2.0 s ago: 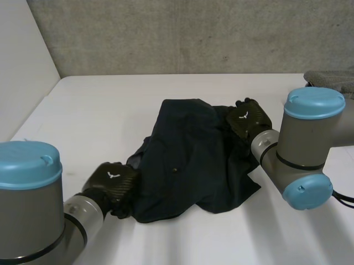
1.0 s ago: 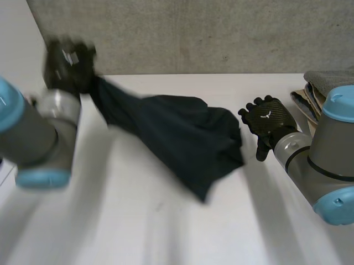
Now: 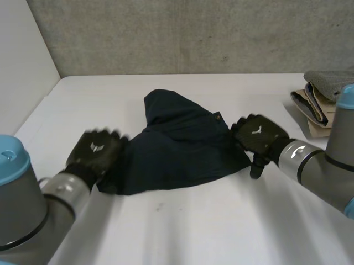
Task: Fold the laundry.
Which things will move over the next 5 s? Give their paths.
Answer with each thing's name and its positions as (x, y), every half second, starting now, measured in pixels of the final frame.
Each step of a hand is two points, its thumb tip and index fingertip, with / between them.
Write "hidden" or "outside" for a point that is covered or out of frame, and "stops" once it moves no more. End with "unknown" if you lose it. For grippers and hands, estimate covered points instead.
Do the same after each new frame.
dark navy shorts: (175, 151) (177, 149) (172, 134) (178, 110) (173, 34) (175, 21) (179, 25) (183, 30) (172, 108) (175, 166) (179, 186)
left gloved robot hand: (114, 175)/(127, 139) (115, 179)/(124, 154) (102, 147)/(112, 123) (81, 83)/(88, 60) outside outside outside outside (110, 165)/(118, 141) (87, 213)/(103, 187) (99, 207)/(118, 172)
right gloved robot hand: (254, 176)/(232, 129) (240, 171)/(226, 144) (233, 143)/(221, 122) (254, 86)/(240, 64) outside outside outside outside (227, 150)/(215, 129) (247, 208)/(227, 185) (271, 188)/(247, 147)

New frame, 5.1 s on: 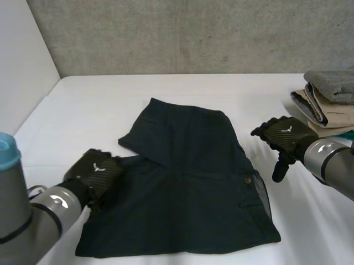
dark navy shorts: (179, 189) (179, 188) (179, 187) (179, 187) (179, 186) (179, 186) (178, 185) (177, 182) (177, 181) (176, 181) (177, 173)
left gloved robot hand: (103, 203)/(123, 165) (122, 211)/(140, 170) (140, 219)/(157, 174) (157, 202)/(175, 156) (181, 161)/(197, 126) (210, 143)/(217, 127) (202, 124)/(208, 109) (199, 111)/(207, 95) (196, 109)/(203, 91) (193, 106)/(201, 89) (189, 102)/(197, 84)
right gloved robot hand: (276, 180)/(251, 134) (246, 174)/(225, 128) (217, 167)/(199, 122) (223, 159)/(208, 114) (254, 157)/(241, 115) (242, 164)/(230, 125) (233, 144)/(219, 110) (233, 139)/(225, 101) (236, 118)/(238, 82) (230, 131)/(229, 101) (226, 139)/(218, 112)

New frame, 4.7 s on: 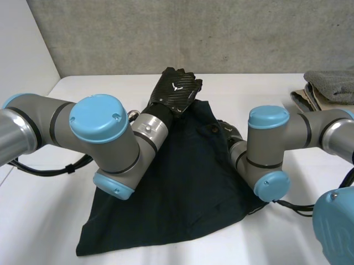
dark navy shorts: (176, 180) (177, 168) (179, 156) (180, 157) (180, 157) (179, 157) (180, 149) (175, 140) (173, 93) (174, 67) (183, 147)
left gloved robot hand: (193, 103)/(201, 85) (187, 101)/(194, 83) (180, 99)/(188, 80) (176, 112)/(188, 83) (111, 236)/(133, 185) (122, 242)/(137, 206) (124, 208)/(138, 177) (88, 132)/(99, 106) (87, 90)/(96, 65) (97, 90)/(107, 65) (106, 191)/(123, 163)
right gloved robot hand: (223, 148)/(212, 126) (229, 133)/(221, 104) (235, 118)/(230, 81) (257, 124)/(253, 83) (268, 174)/(238, 132) (253, 166)/(234, 143) (254, 157)/(238, 136) (279, 137)/(257, 115) (265, 92)/(247, 67) (247, 77)/(234, 50) (255, 178)/(235, 156)

